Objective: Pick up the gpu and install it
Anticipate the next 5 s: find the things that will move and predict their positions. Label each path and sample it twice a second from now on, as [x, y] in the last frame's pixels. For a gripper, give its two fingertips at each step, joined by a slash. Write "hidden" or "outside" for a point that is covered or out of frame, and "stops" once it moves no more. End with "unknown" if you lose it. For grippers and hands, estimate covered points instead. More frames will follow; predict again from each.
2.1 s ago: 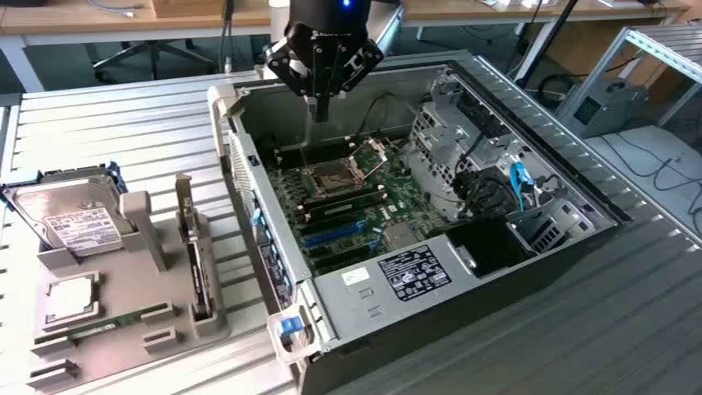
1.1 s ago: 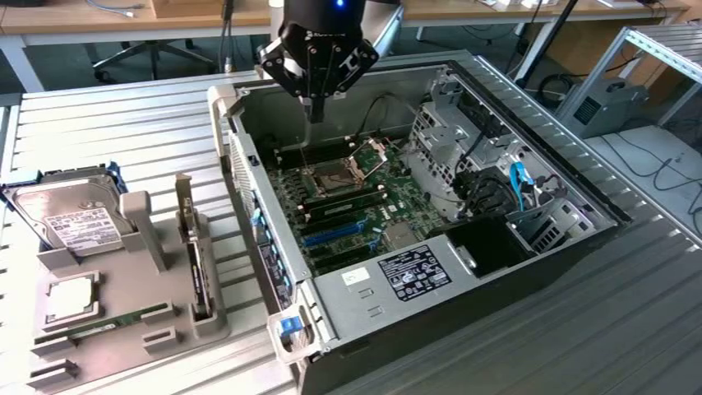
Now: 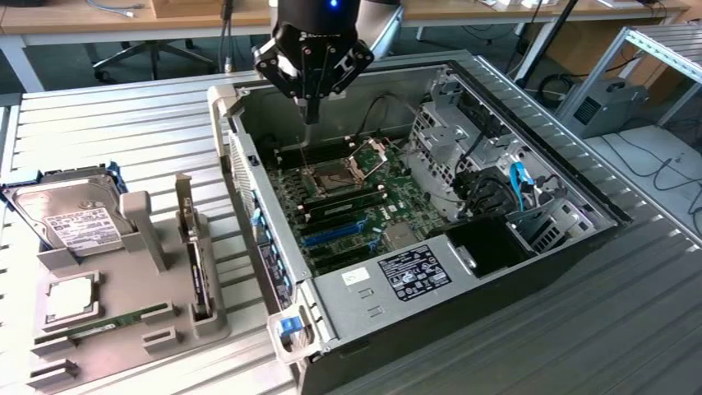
gripper: [311, 118]/[310, 118] [308, 119]/[308, 119] [306, 119]/[306, 119] [305, 119]/[304, 119] [302, 120]/[302, 120] [300, 120]/[300, 120] [298, 121]/[298, 121] [296, 121]/[296, 121] stops

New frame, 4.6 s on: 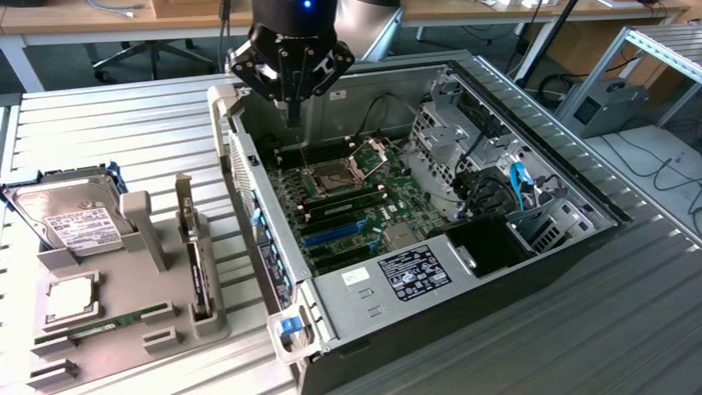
gripper: [293, 122]/[292, 122] [291, 122]/[291, 122] [290, 122]/[289, 122] [288, 122]/[287, 122] [285, 123]/[285, 123] [284, 123]/[283, 123] [282, 123]/[281, 123] [280, 124]/[280, 124] stops

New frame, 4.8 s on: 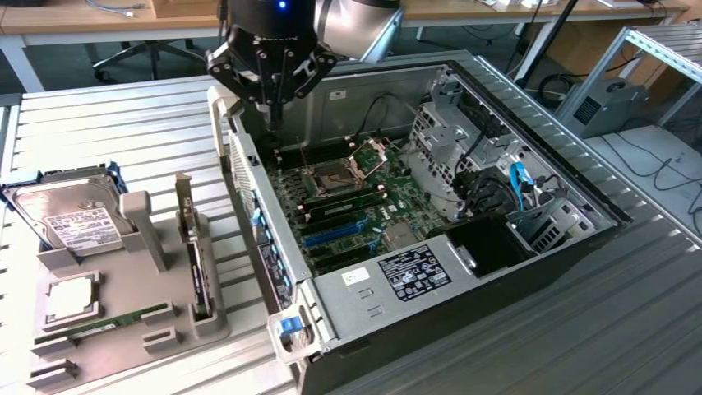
gripper: [276, 124]/[275, 125] [274, 125]/[273, 125] [271, 125]/[271, 125] [269, 126]/[268, 126] [266, 126]/[266, 126] [263, 127]/[263, 127] [261, 127]/[261, 127] [259, 127]/[259, 127] [257, 128]/[257, 128] [254, 128]/[253, 128] [250, 129]/[250, 129]

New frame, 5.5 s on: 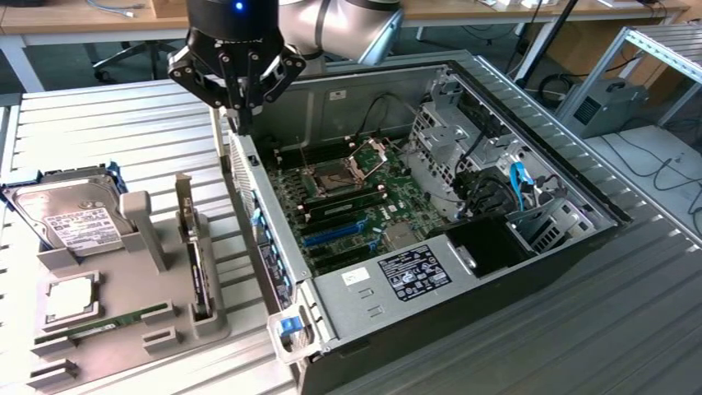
gripper: [247, 129]/[246, 130] [244, 130]/[243, 130] [240, 131]/[240, 131] [238, 131]/[237, 131] [234, 132]/[233, 132] [230, 132]/[230, 132] [227, 133]/[226, 133] [223, 134]/[222, 134] [201, 137]/[201, 138] stops

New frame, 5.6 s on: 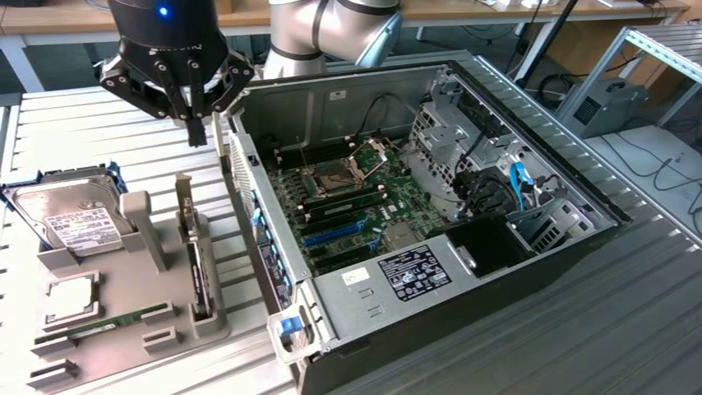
gripper: [200, 140]/[199, 140] [200, 142]/[200, 142] [201, 144]/[200, 144] [201, 145]/[200, 145] [201, 146]/[201, 146] [202, 148]/[201, 148] [202, 149]/[201, 149] [202, 150]/[202, 151] stops

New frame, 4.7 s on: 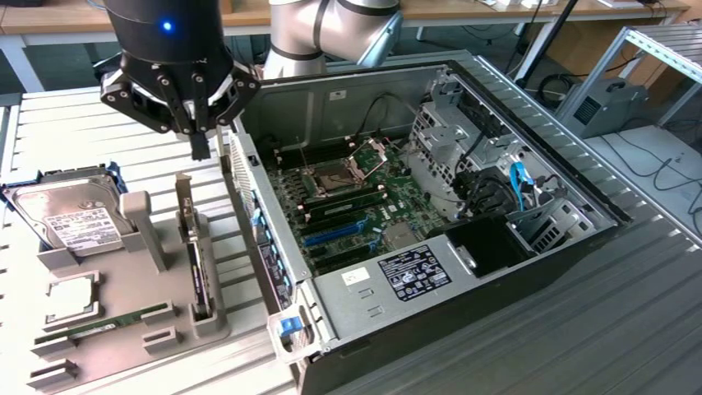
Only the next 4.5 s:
gripper: [203, 154]/[203, 154] [204, 155]/[203, 155] [204, 156]/[203, 156] [204, 158]/[204, 158] [205, 159]/[204, 159] [205, 161]/[205, 161] [206, 162]/[205, 163] stops

